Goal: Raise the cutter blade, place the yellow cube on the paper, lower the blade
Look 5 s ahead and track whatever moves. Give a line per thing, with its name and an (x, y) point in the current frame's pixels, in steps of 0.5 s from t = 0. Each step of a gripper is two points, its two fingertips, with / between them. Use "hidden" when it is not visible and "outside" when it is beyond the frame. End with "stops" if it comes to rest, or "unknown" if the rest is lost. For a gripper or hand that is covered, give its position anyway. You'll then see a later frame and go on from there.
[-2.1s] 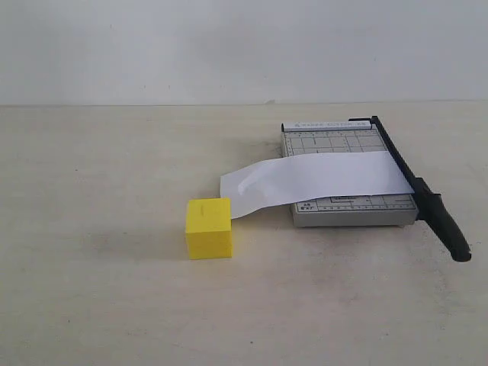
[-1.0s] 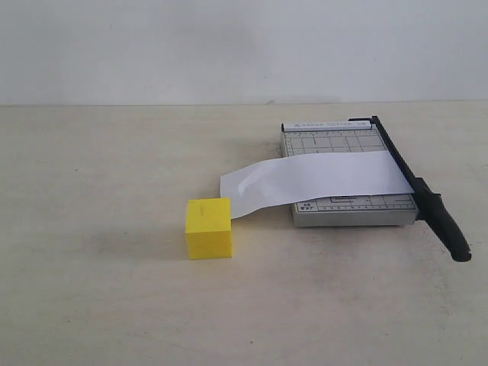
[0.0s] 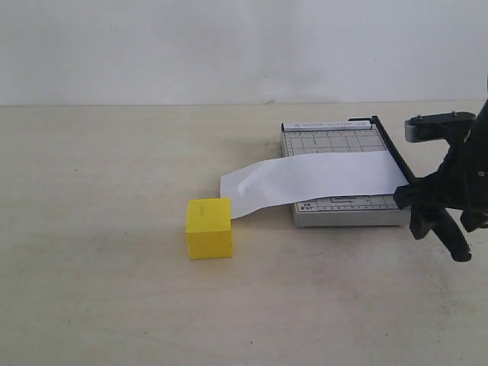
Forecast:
black cutter blade with handle: (425, 193) (428, 180) (431, 168) stops
robot's left gripper: outside outside outside outside outside outside outside outside outside (139, 148)/(141, 149) (307, 153)/(310, 154)
robot's right gripper: (420, 227)/(470, 221) (437, 224)/(454, 221) (446, 183)/(465, 180) (426, 112)/(469, 105) outside outside outside outside outside outside outside

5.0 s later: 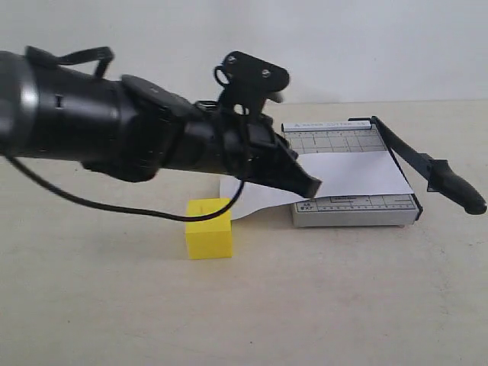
white paper strip: (314, 180) (314, 180) (314, 180) (320, 179) (326, 179) (331, 179) (334, 180) stops
robot's left gripper: (307, 153)/(310, 154) (336, 147)/(338, 149) (344, 152)/(346, 154) (348, 166)/(350, 168) (377, 178)/(379, 179) (373, 173)/(376, 175) (384, 174)/(386, 176) (387, 173)/(394, 179) (385, 141)/(417, 163) (254, 100)/(293, 114) (221, 152)/(265, 161)

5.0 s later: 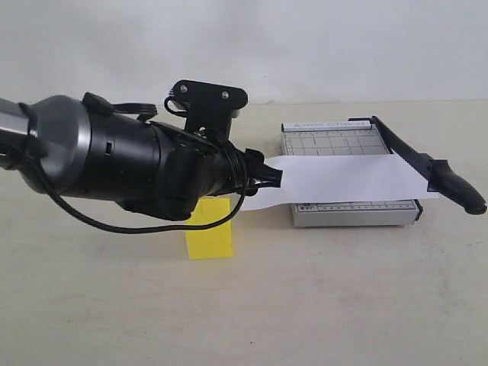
yellow cube: (209, 228) (209, 228) (209, 228) (209, 229) (209, 230) (207, 219) (226, 180) (288, 147) (324, 149) (328, 154) (335, 153)
robot's left gripper: (221, 152)/(265, 161) (195, 166)/(248, 170) (197, 186)/(247, 190) (204, 193)/(255, 195) (200, 214)/(250, 218) (209, 210)/(250, 220) (204, 157)/(247, 173) (283, 115)/(327, 131) (330, 135)/(372, 152) (328, 141)/(369, 158) (341, 137)/(382, 153)

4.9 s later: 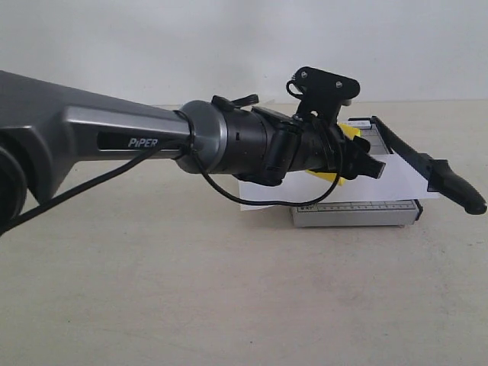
yellow cube: (332, 153) (344, 152) (342, 166) (342, 166) (344, 168) stops
robot's left gripper: (337, 135)/(378, 151) (348, 133)/(390, 149) (347, 147)/(387, 164) (347, 147)/(387, 164) (348, 147)/(388, 164) (346, 139)/(396, 160) (348, 66)/(393, 78) (260, 92)/(264, 93) (154, 122)/(158, 123) (42, 187)/(44, 191) outside

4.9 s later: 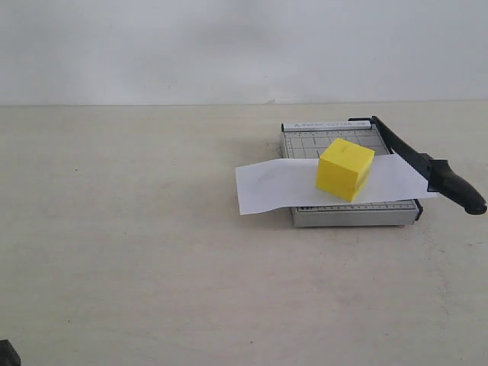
robot's left gripper: (11, 362)/outside outside outside outside outside (14, 362)/outside outside outside outside outside outside

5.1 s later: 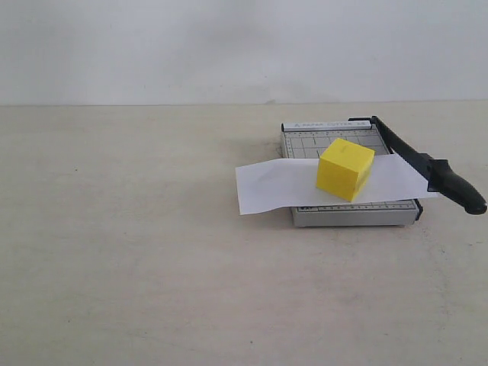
white paper strip: (332, 183) (332, 183) (332, 183) (332, 183) (332, 183) (332, 183) (328, 183) (323, 183) stops
black cutter blade with handle: (431, 168) (431, 168) (431, 168) (431, 168) (431, 168) (430, 171) (427, 183) (425, 193) stops
robot's right gripper: outside outside outside (457, 188)/outside (442, 196)/(481, 189) (450, 196)/(469, 193) (440, 220)/(458, 217) (429, 239)/(446, 236) (422, 241)/(439, 239) (404, 192)/(448, 184) (468, 44)/(468, 44)

